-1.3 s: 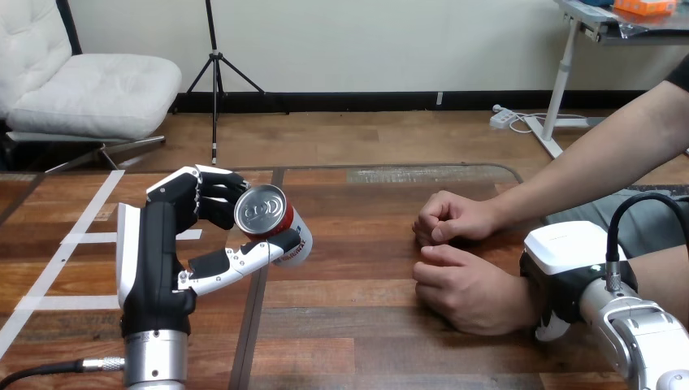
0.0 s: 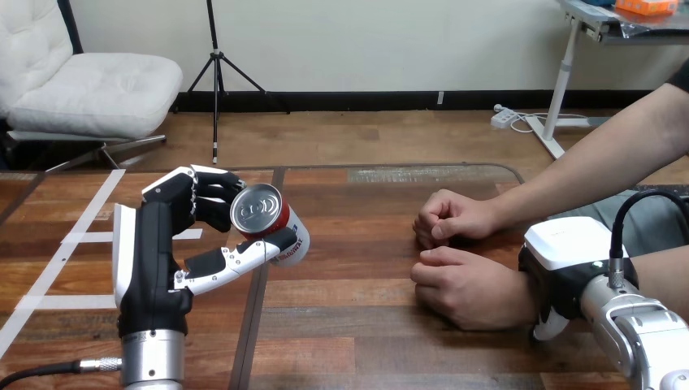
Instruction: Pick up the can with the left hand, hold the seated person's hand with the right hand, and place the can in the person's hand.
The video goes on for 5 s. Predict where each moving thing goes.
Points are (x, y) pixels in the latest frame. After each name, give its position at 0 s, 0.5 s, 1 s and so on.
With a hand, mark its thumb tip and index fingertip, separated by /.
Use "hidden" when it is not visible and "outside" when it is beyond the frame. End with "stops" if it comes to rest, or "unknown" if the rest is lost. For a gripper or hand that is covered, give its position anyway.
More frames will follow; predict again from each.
red and white drink can: (271, 224) (272, 224) (274, 224) (280, 222) (291, 226) (310, 232) (332, 238) (354, 243) (360, 242) (361, 246) (362, 251)
left robot hand: (295, 236)/(247, 187) (297, 236)/(248, 187) (299, 236)/(251, 187) (304, 234)/(258, 185) (315, 239)/(272, 188) (333, 247)/(290, 193) (355, 254)/(314, 198) (378, 260)/(339, 202) (385, 262)/(347, 200) (386, 267)/(349, 204) (388, 272)/(350, 209)
right robot hand: (536, 335)/(530, 269) (530, 327)/(525, 259) (523, 318)/(520, 247) (516, 302)/(515, 228) (512, 294)/(510, 219) (510, 293)/(505, 218) (507, 293)/(498, 218) (503, 293)/(490, 220) (491, 295)/(479, 221) (485, 297)/(470, 222) (481, 299)/(463, 223)
human hand on the left: (420, 254)/(412, 275) (413, 245)/(403, 269) (405, 232)/(390, 260) (393, 204)/(362, 243) (383, 198)/(347, 257) (377, 200)/(342, 274) (373, 204)/(337, 284) (368, 207)/(331, 292) (369, 219)/(332, 289) (369, 229)/(334, 288) (368, 236)/(335, 288)

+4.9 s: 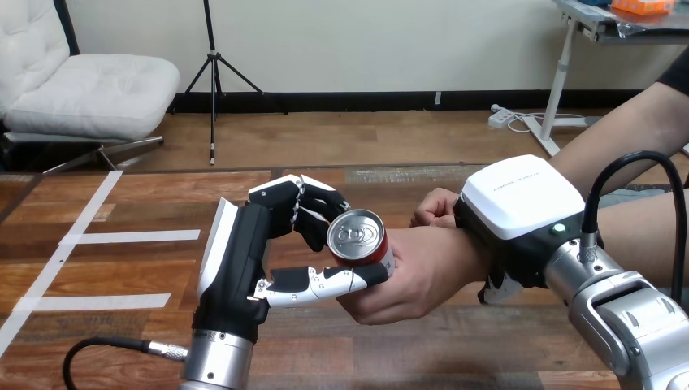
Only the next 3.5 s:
red and white drink can: (362, 251) (362, 251) (362, 251) (362, 252) (367, 253) (371, 254) (374, 248) (377, 241)
left robot hand: (388, 271)/(350, 209) (389, 273)/(351, 209) (389, 273)/(351, 209) (389, 274)/(351, 210) (399, 289)/(368, 204) (409, 304)/(384, 198) (411, 298)/(370, 175) (412, 292)/(355, 151)
right robot hand: (481, 298)/(464, 223) (479, 299)/(461, 224) (475, 298)/(458, 224) (475, 298)/(458, 224) (481, 304)/(453, 215) (488, 310)/(449, 207) (488, 311)/(446, 199) (488, 311)/(442, 191)
human hand on the left: (368, 236)/(335, 288) (368, 237)/(336, 289) (368, 238)/(336, 289) (368, 239)/(336, 289) (370, 241)/(339, 283) (372, 243)/(342, 278) (373, 240)/(344, 272) (374, 236)/(346, 266)

